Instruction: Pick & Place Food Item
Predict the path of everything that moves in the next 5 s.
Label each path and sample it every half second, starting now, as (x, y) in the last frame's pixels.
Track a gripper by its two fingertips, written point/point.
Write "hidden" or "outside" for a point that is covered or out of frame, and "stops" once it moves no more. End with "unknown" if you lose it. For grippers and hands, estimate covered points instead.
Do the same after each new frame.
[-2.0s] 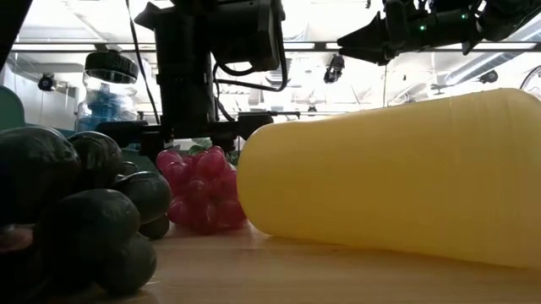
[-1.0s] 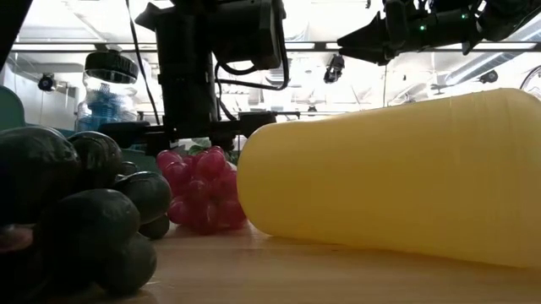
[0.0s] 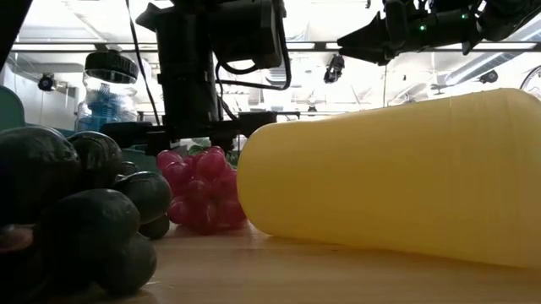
pink bottle: hidden hidden hidden hidden hidden (230, 171) (227, 127) (152, 96) (77, 64) (3, 32) hidden
robot's left gripper: (195, 193)/(214, 192) (195, 194)/(214, 193) (198, 194)/(215, 192) (203, 193)/(211, 193) (205, 193)/(212, 192) (220, 162)/(227, 160) (219, 102)/(226, 99) outside outside outside outside

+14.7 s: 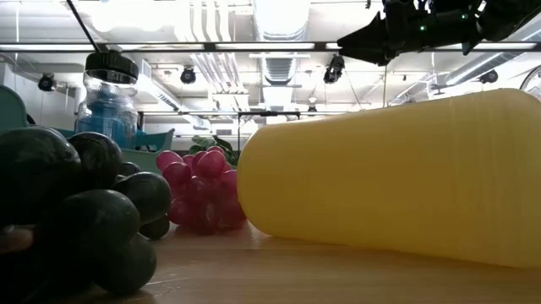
pink bottle: hidden hidden hidden hidden hidden (30, 21) (24, 42) (21, 56) (18, 68) (10, 80) (3, 92)
clear bottle with black cap: (107, 123) (107, 123) (107, 123) (107, 123) (107, 123) (107, 123) (107, 123) (107, 123) (106, 123) (101, 122) (97, 121)

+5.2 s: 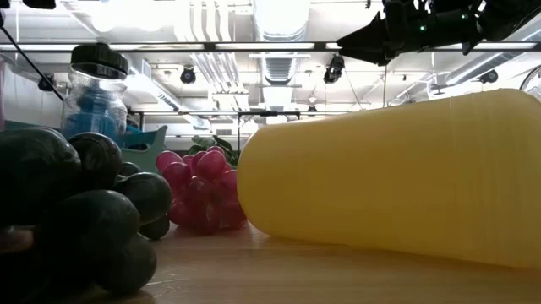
teal plastic basket: (71, 165) (71, 165) (71, 165) (68, 165) (65, 165) (62, 165) stops
clear bottle with black cap: (95, 121) (95, 121) (95, 121) (90, 120) (85, 119) (82, 118) (77, 118) stops

